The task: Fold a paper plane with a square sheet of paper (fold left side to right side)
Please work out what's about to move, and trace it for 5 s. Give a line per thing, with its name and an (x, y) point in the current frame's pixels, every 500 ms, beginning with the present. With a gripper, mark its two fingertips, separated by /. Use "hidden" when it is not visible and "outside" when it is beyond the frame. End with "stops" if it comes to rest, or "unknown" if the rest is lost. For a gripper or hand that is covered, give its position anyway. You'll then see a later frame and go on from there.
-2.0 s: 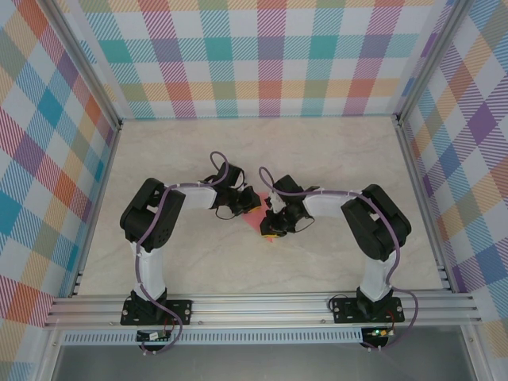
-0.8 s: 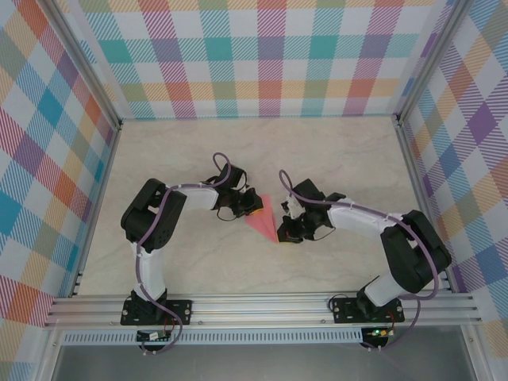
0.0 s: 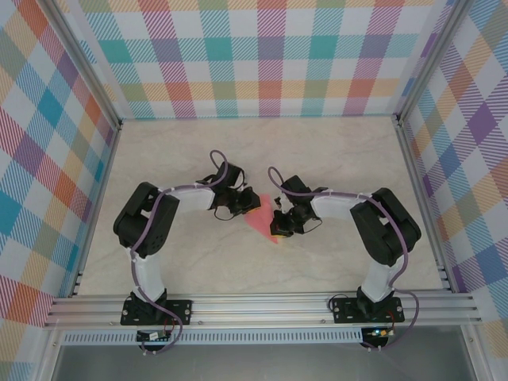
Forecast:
pink paper sheet: (261, 214) (261, 214) (261, 214) (261, 214) (261, 214) (261, 214) (261, 214) (261, 214) (261, 214) (262, 214) (264, 193)
robot's left gripper: (258, 207)/(260, 206) (260, 211)/(260, 211) (269, 223)/(269, 223) (270, 222)/(270, 222) (263, 211)/(263, 211) (253, 196)/(253, 196) (240, 188)/(241, 187) (242, 203)/(249, 199) (253, 206)/(261, 203) (262, 198)/(267, 196) (265, 184)/(265, 184)
robot's right gripper: (273, 235)/(273, 235) (273, 235)/(273, 235) (273, 235)/(273, 235) (273, 235)/(273, 235) (273, 236)/(273, 236) (273, 236)/(273, 236) (272, 235)/(272, 235) (277, 211)/(292, 210) (292, 218)/(311, 216) (296, 218)/(316, 217) (295, 213)/(313, 220)

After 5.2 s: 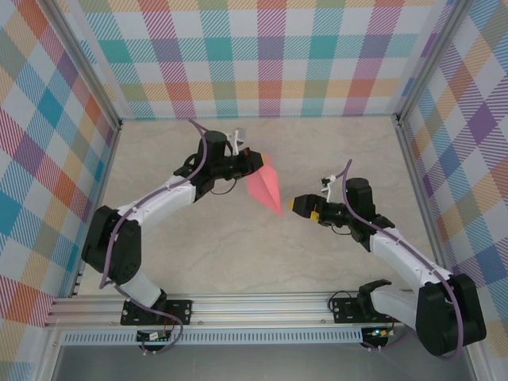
pink paper sheet: (264, 183) (266, 175) (267, 180) (259, 188) (267, 203) (273, 210) (275, 211) (277, 211) (277, 212) (274, 215) (269, 218)
robot's left gripper: (265, 162)/(265, 162) (266, 152)/(266, 152) (260, 159)/(266, 157) (191, 161)/(210, 155) (155, 176)/(177, 163) (156, 178)/(179, 165) (170, 178)/(195, 166) (232, 190)/(249, 182) (259, 208)/(272, 201) (265, 202)/(265, 202) (260, 204)/(260, 204)
robot's right gripper: (289, 205)/(302, 211) (274, 193)/(277, 195) (273, 193)/(273, 193) (266, 203)/(268, 202) (283, 206)/(283, 205) (280, 220)/(282, 214) (276, 239)/(290, 218) (291, 215)/(316, 211) (297, 210)/(313, 215) (303, 206)/(315, 216) (288, 202)/(295, 206)

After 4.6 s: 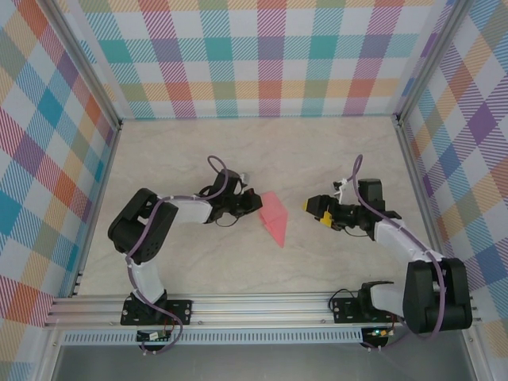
pink paper sheet: (274, 216) (269, 219) (270, 224) (272, 224) (272, 225) (270, 226) (269, 227) (269, 228) (271, 229) (276, 231) (275, 226)
robot's left gripper: (262, 203)/(262, 203) (261, 205)/(261, 205) (262, 209)/(262, 209) (265, 203)/(268, 203) (239, 197)/(250, 197) (261, 232)/(274, 241) (266, 235)/(280, 245) (263, 236)/(271, 242) (267, 239)/(268, 240) (273, 241)/(274, 242) (275, 240)/(275, 240)
robot's right gripper: (302, 207)/(314, 216) (285, 202)/(291, 206) (278, 206)/(280, 207) (280, 205)/(280, 205) (286, 208)/(286, 208) (279, 203)/(279, 203) (278, 209)/(278, 209) (278, 210)/(278, 210) (277, 210)/(279, 211) (286, 196)/(295, 199) (310, 196)/(321, 201)

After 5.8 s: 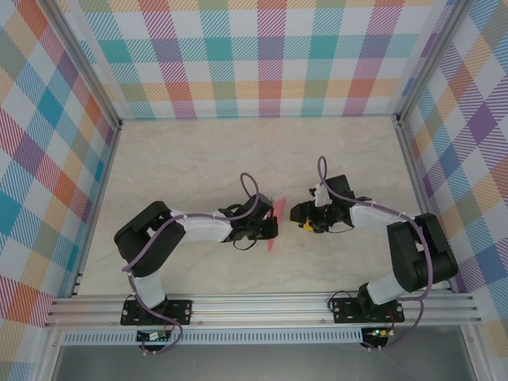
robot's left gripper: (275, 230)/(275, 230) (278, 229)/(278, 229) (278, 229)/(278, 229) (275, 229)/(278, 229) (265, 221)/(273, 218) (268, 217)/(273, 214) (270, 212)/(270, 212) stops
robot's right gripper: (289, 219)/(299, 225) (282, 215)/(291, 220) (278, 212)/(286, 216) (278, 213)/(287, 217) (278, 213)/(287, 217) (278, 213)/(287, 217) (279, 210)/(289, 215) (276, 184)/(292, 196) (271, 185)/(288, 198) stops

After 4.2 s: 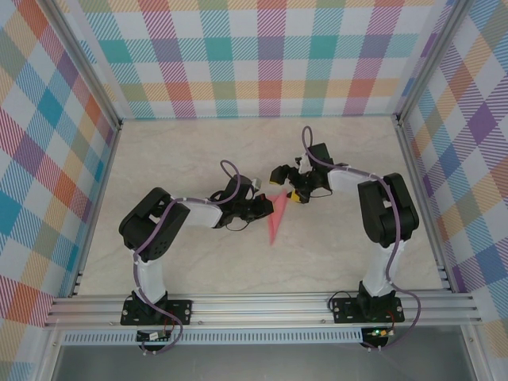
robot's left gripper: (273, 209)/(273, 209) (272, 210)/(272, 210) (271, 210)/(271, 210) (271, 210)/(271, 210) (271, 210)/(271, 210) (272, 210)/(272, 210) (274, 211)/(274, 211) (275, 211)/(275, 211) (275, 211)/(275, 211) (267, 210)/(272, 209) (285, 222)/(288, 222)
robot's right gripper: (270, 182)/(287, 195) (269, 186)/(288, 198) (269, 187)/(287, 198) (269, 186)/(288, 197) (272, 183)/(291, 194) (273, 190)/(285, 197) (272, 199)/(278, 202) (276, 203)/(281, 206) (279, 206)/(282, 207) stops

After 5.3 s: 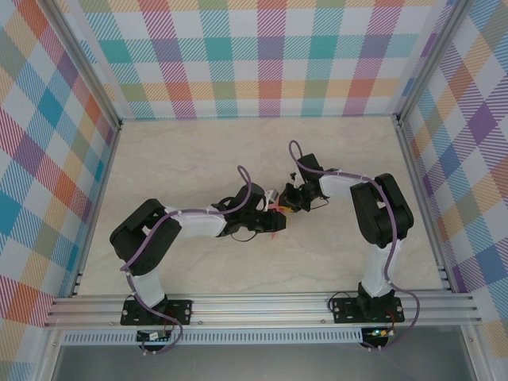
robot's left gripper: (283, 225)/(286, 224) (280, 230)/(283, 229) (278, 231)/(281, 231) stops
robot's right gripper: (279, 207)/(282, 208) (279, 207)/(282, 208) (279, 207)/(282, 208) (279, 207)/(282, 208) (281, 204)/(281, 204) (275, 217)/(275, 217) (274, 218)/(274, 218) (280, 204)/(280, 204) (283, 197)/(283, 197) (286, 190)/(286, 190) (295, 183)/(295, 183)

